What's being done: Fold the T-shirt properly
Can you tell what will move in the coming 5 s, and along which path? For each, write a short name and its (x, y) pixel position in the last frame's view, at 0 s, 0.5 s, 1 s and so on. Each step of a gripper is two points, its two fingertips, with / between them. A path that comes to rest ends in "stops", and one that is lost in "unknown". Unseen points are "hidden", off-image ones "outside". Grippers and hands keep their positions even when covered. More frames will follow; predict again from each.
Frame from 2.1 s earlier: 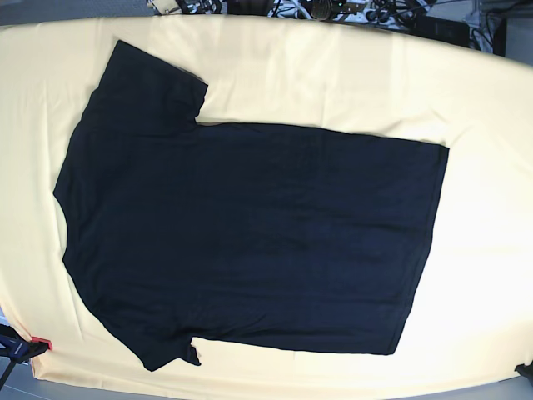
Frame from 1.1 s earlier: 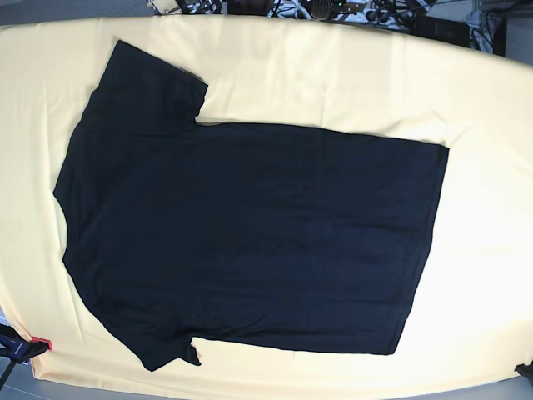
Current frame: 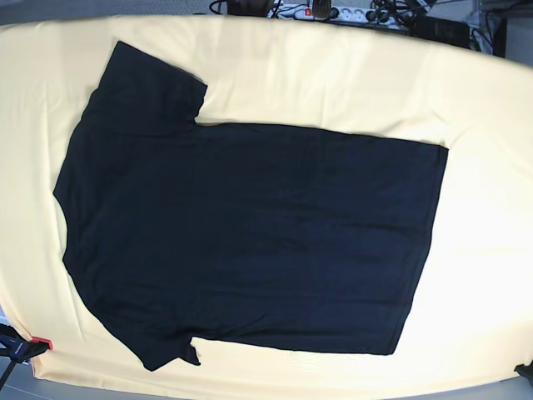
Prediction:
black T-shirt: (236, 222) (236, 222) (236, 222) (236, 222) (236, 222) (235, 223) (235, 224) (229, 210) (217, 183) (221, 196) (226, 210)
robot's left gripper: outside outside (434, 84)/(434, 83) (441, 144)/(437, 130) (421, 162)/(419, 133) (402, 171)/(402, 166) (402, 171)/(402, 169) (399, 168)/(398, 167) (404, 124)/(404, 122) (399, 92)/(400, 90) (379, 177)/(379, 175)
robot's right gripper: outside outside (104, 44)/(103, 45) (146, 66)/(145, 67) (152, 65)/(151, 66) (151, 64)/(149, 65) (157, 57)/(135, 75) (125, 81)/(122, 83) (102, 25)/(99, 27) (88, 61)/(85, 63) (104, 151)/(101, 154)

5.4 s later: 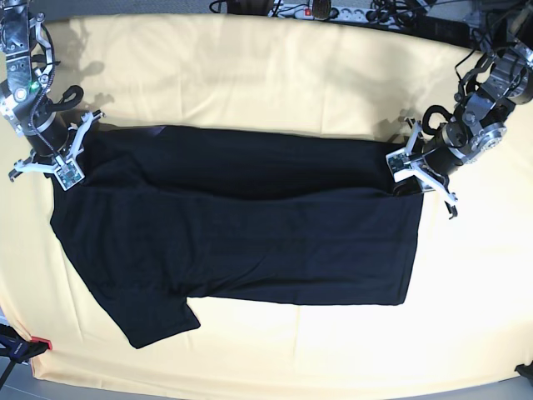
black T-shirt: (229, 219) (228, 220) (227, 219) (227, 221) (225, 215) (222, 184) (219, 153) (217, 137) stops
robot's left gripper: (388, 200)/(387, 199) (403, 220)/(385, 185) (387, 168)/(381, 128) (388, 179)/(381, 148) (389, 166)/(388, 164) (399, 128)/(399, 126) (398, 87)/(399, 85) (397, 75)/(397, 73) (397, 89)/(398, 55) (427, 207)/(404, 184) (431, 220)/(414, 220)
robot's right gripper: (87, 180)/(84, 182) (104, 177)/(70, 200) (121, 125)/(94, 158) (100, 135)/(85, 151) (89, 145)/(86, 148) (77, 110)/(74, 113) (78, 56)/(75, 60) (78, 40)/(75, 43) (65, 82)/(38, 109) (43, 141)/(11, 161) (35, 160)/(4, 174)

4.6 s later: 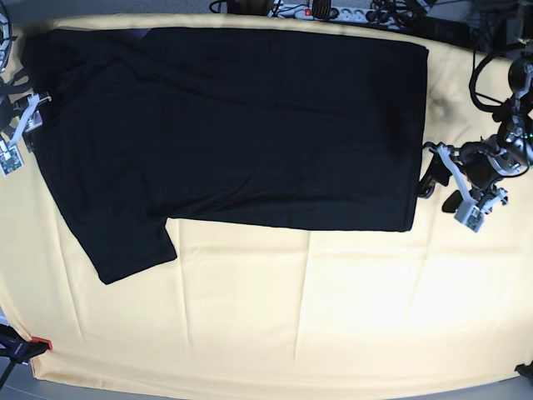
black T-shirt: (218, 132) (219, 133) (219, 134) (221, 142) (225, 156) (229, 171) (229, 174) (227, 155) (222, 146) stops
robot's left gripper: (439, 214)/(414, 199) (420, 223)/(403, 223) (365, 220)/(365, 220) (369, 222)/(368, 222) (369, 222)/(368, 222) (377, 264)/(376, 264) (359, 258)/(359, 258) (377, 230)/(377, 230) (378, 195)/(378, 195) (376, 176)/(375, 176) (377, 178)/(366, 172)
robot's right gripper: (36, 148)/(4, 165) (36, 160)/(5, 174) (46, 180)/(15, 192) (60, 227)/(40, 221) (95, 227)/(87, 220) (75, 259)/(74, 259) (100, 260)/(98, 260) (80, 212)/(78, 213) (75, 201)/(73, 202) (72, 196)/(70, 197) (82, 209)/(57, 221)

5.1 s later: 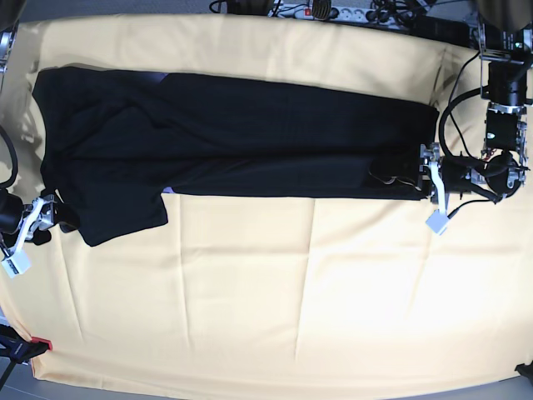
black T-shirt: (221, 143) (221, 143) (221, 143) (223, 141) (226, 138) (227, 137) stops
robot's left gripper: (377, 177)/(366, 172) (377, 177)/(366, 171) (376, 177)/(366, 171) (376, 177)/(366, 170) (376, 177)/(366, 170) (376, 177)/(366, 170) (398, 177)/(387, 169) (431, 181)/(418, 173) (445, 178)/(431, 175) (395, 165)/(386, 163) (393, 164)/(392, 164)
robot's right gripper: (79, 223)/(54, 235) (88, 227)/(58, 227) (110, 223)/(94, 224) (116, 229)/(115, 229) (147, 161)/(145, 162) (133, 126)/(132, 128) (108, 129)/(102, 136) (96, 168)/(85, 180) (114, 149)/(113, 149) stops

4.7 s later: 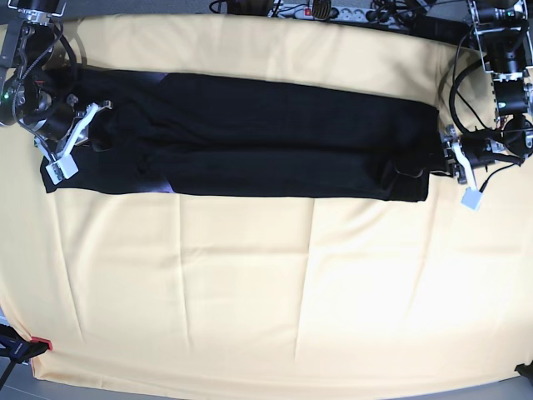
black T-shirt: (227, 137) (232, 134) (272, 132) (272, 132) (250, 132) (228, 132) (232, 132) stops
robot's left gripper: (394, 165)/(388, 163) (406, 166)/(404, 166) (453, 168)/(451, 168) (434, 178)/(433, 178) (353, 169)/(352, 166) (310, 172)/(307, 166) (328, 195)/(316, 175) (361, 162)/(361, 161) (302, 131)/(302, 131) (326, 142)/(326, 141) (343, 147)/(342, 146)
robot's right gripper: (113, 149)/(112, 149) (114, 150)/(113, 150) (130, 174)/(114, 183) (142, 169)/(125, 177) (143, 169)/(126, 177) (143, 169)/(126, 177) (143, 170)/(127, 177) (144, 172)/(128, 179) (144, 172)/(128, 179) (93, 181)/(68, 187) (112, 136)/(90, 136)

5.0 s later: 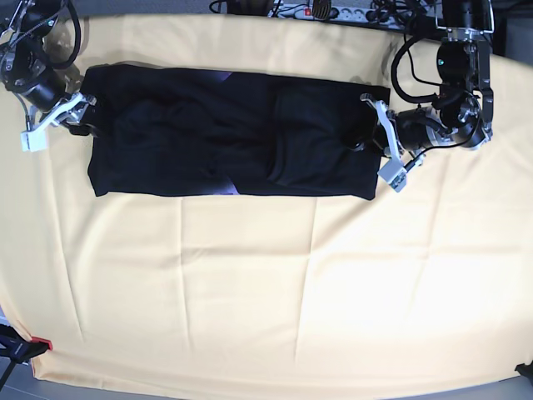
black T-shirt: (232, 133) (234, 133) (227, 137) (194, 149) (217, 151) (254, 148) (274, 143) (280, 139) (280, 138) (281, 149) (284, 168)
robot's left gripper: (343, 147)/(342, 146) (341, 147)/(341, 147) (347, 156)/(347, 155) (398, 176)/(396, 175) (389, 160)/(386, 159) (388, 160)/(386, 159) (392, 161)/(389, 160) (326, 113)/(326, 113) (294, 77)/(294, 76) (308, 127)/(307, 126) (315, 202)/(314, 202)
robot's right gripper: (112, 136)/(90, 136) (133, 132)/(120, 132) (122, 151)/(121, 151) (74, 171)/(71, 172) (184, 169)/(182, 171) (292, 144)/(290, 148) (338, 155)/(311, 202) (253, 230)/(252, 231) (230, 194)/(230, 195) (231, 151)/(230, 152) (242, 109)/(241, 110)

